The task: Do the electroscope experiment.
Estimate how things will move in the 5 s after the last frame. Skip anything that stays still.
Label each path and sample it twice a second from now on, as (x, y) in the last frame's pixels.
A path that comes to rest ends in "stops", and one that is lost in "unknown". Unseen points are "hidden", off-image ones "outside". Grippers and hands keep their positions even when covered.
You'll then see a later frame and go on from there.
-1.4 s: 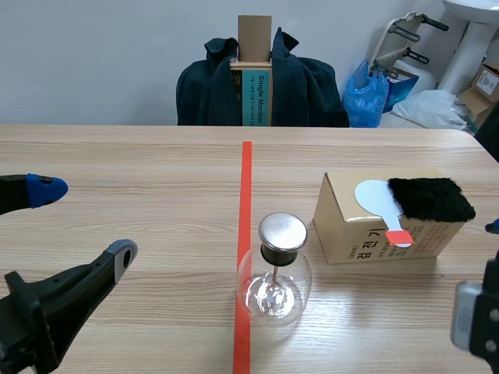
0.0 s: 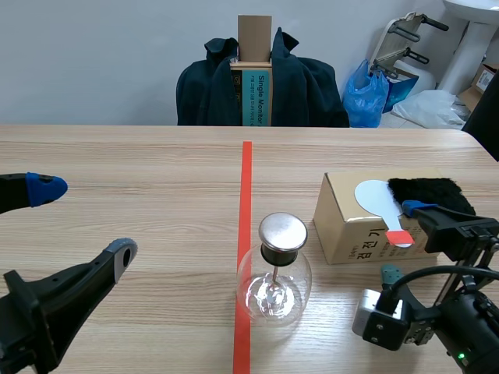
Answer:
white round paddle with red-taped handle: (382, 207) (382, 207) hidden hidden hidden hidden (390, 61) (355, 157) (320, 201) (298, 213) (288, 221)
robot's left gripper: (93, 207) (93, 208) (93, 208) (95, 220) (92, 233) (203, 264) (218, 277) (222, 281) stops
robot's right gripper: (396, 248) (397, 239) (398, 236) (448, 140) outside outside (466, 58) (368, 218) (352, 235) (322, 268) (317, 274)

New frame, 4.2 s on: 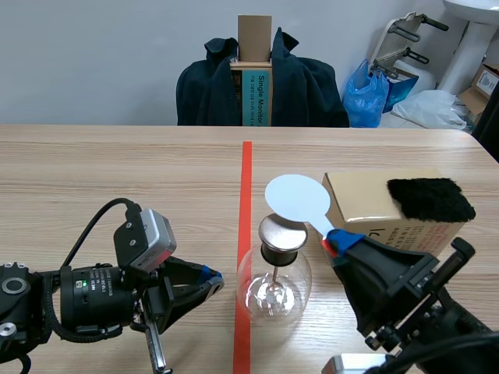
white round paddle with red-taped handle: (304, 209) (294, 216) (298, 216) (353, 194) (327, 210) (294, 229) (312, 222) (363, 196) (463, 152) hidden hidden
robot's left gripper: (222, 281) (222, 281) (222, 281) (222, 281) (222, 281) (222, 281) (222, 281) (222, 281) (222, 281) (222, 281) (210, 281)
robot's right gripper: (338, 248) (317, 273) (329, 260) (382, 238) (358, 255) (332, 280) (333, 278) (381, 243) (476, 205) outside outside

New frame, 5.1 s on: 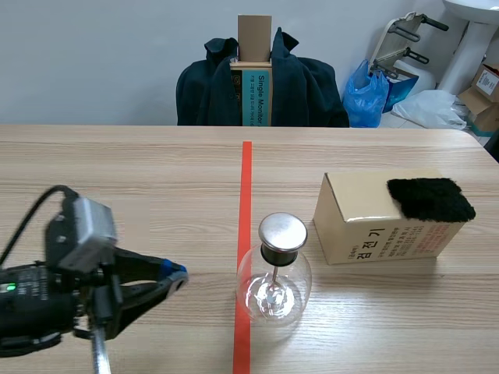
white round paddle with red-taped handle: hidden hidden (471, 149) (454, 173) (436, 197) (429, 208) (428, 210) (460, 206) (436, 208) (436, 210) (441, 213)
robot's left gripper: (190, 277) (111, 286) (111, 280) (111, 279) (113, 277) (113, 277) (113, 277) stops
robot's right gripper: outside outside (490, 180) (459, 234) (459, 241) (464, 245) (445, 255) (465, 253) (438, 246) (441, 253) (462, 256)

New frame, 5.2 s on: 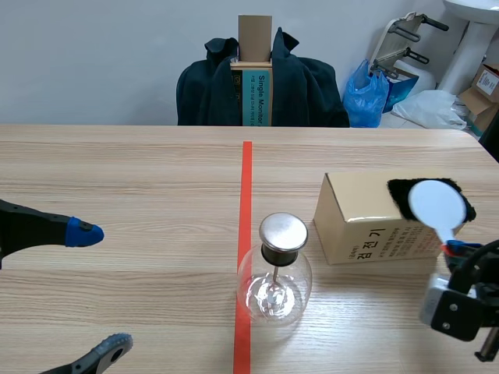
white round paddle with red-taped handle: (440, 214) (433, 216) (455, 194) hidden hidden hidden hidden (341, 63) (318, 175) (316, 207) (298, 217)
robot's left gripper: (112, 281) (112, 281) (112, 283) (112, 282) (103, 275) (182, 282) (210, 286) (216, 288) stops
robot's right gripper: (448, 260) (456, 259) (481, 245) outside outside outside outside (366, 101) (343, 217) (349, 247) (336, 252)

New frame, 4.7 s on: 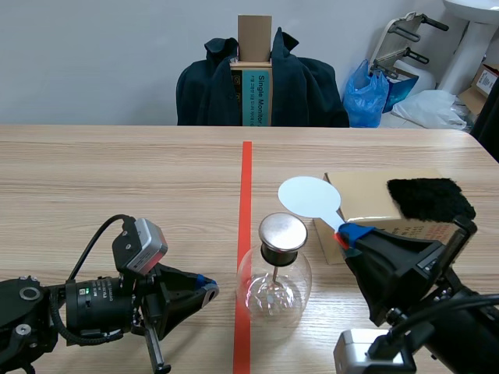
white round paddle with red-taped handle: (316, 207) (289, 222) (278, 227) (289, 219) (332, 202) (355, 195) (328, 209) (292, 229) (283, 235) (282, 233) (328, 207)
robot's right gripper: (347, 246) (327, 260) (317, 270) (320, 267) (357, 246) (390, 231) (361, 246) (332, 271) (327, 277) (327, 276) (361, 243)

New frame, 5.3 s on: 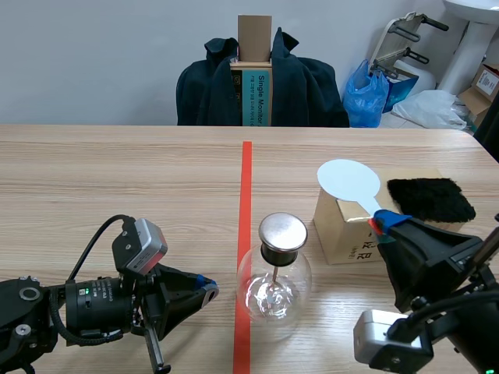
white round paddle with red-taped handle: (355, 191) (325, 207) (303, 220) (297, 224) (297, 224) (302, 221) (331, 204) (349, 196) (313, 215) (286, 234) (285, 235)
robot's right gripper: (380, 232) (364, 241) (338, 264) (336, 266) (336, 266) (336, 266) (365, 242) (386, 231) (347, 255) (326, 280) (329, 276)

